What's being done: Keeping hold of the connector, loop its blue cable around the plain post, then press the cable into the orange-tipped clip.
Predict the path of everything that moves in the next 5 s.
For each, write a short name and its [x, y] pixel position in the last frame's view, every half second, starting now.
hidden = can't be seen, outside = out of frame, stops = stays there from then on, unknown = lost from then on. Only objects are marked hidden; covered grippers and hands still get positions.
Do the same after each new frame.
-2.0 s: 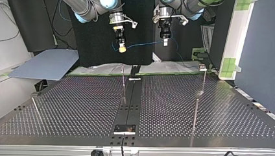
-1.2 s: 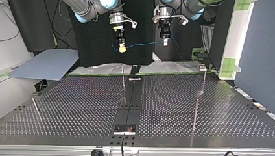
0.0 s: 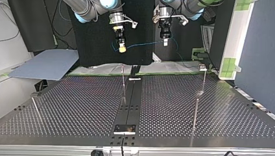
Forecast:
blue cable: [156, 42] [156, 42] [156, 42] [156, 42] [156, 42] [156, 41] [156, 40] [156, 40] [156, 40] [156, 43] [156, 58]
robot's left gripper: [166, 45] [166, 45] [166, 45] [166, 45] [166, 45] [166, 45] [166, 42] [168, 43] [168, 43] [172, 40] [170, 51]
robot's right gripper: [123, 50] [123, 50] [123, 50] [123, 50] [123, 50] [123, 46] [124, 43] [124, 43] [123, 42] [123, 43] [123, 55]

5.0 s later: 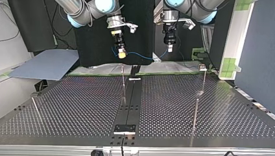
blue cable: [156, 58] [158, 71] [159, 73] [165, 86] [173, 98] [175, 112] [176, 109] [174, 106] [173, 106] [172, 106] [169, 105]
robot's left gripper: [170, 51] [175, 62] [192, 74] [205, 90] [218, 106] [228, 129] [229, 125] [214, 119] [210, 117] [206, 114] [205, 113]
robot's right gripper: [123, 55] [120, 67] [114, 79] [117, 88] [119, 95] [119, 103] [122, 100] [125, 98] [126, 97] [126, 93] [126, 87]

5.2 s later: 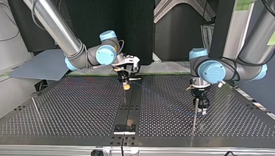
blue cable: [168, 103] [168, 100] [167, 95] [166, 90] [164, 86] [161, 85] [160, 88] [160, 86] stops
robot's left gripper: [203, 113] [199, 107] [201, 107] [202, 107] [203, 107] [203, 107] stops
robot's right gripper: [127, 85] [130, 80] [133, 69] [131, 59] [125, 51] [116, 45] [110, 48] [112, 46] [113, 44] [111, 45] [109, 41]

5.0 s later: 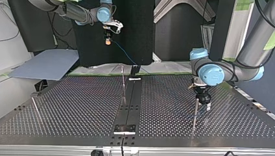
robot's left gripper: [205, 107] [206, 107] [207, 108] [207, 107] [206, 107] [206, 107] [213, 104] [213, 107] [206, 107] [201, 105] [200, 104]
robot's right gripper: [109, 41] [106, 47] [104, 55] [105, 54] [107, 50] [108, 47] stops

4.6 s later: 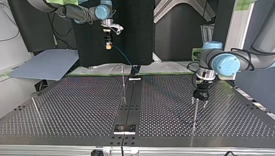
robot's left gripper: [200, 105] [201, 104] [200, 104] [204, 97] [212, 94] [206, 100] [203, 100] [200, 89] [194, 78] [203, 77] [211, 78]

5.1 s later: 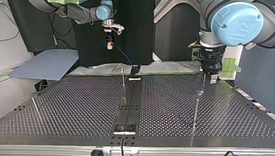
robot's left gripper: [212, 78] [210, 80] [199, 86] [186, 88] [179, 91] [173, 90] [170, 92] [169, 92] [176, 97] [176, 99] [170, 93]

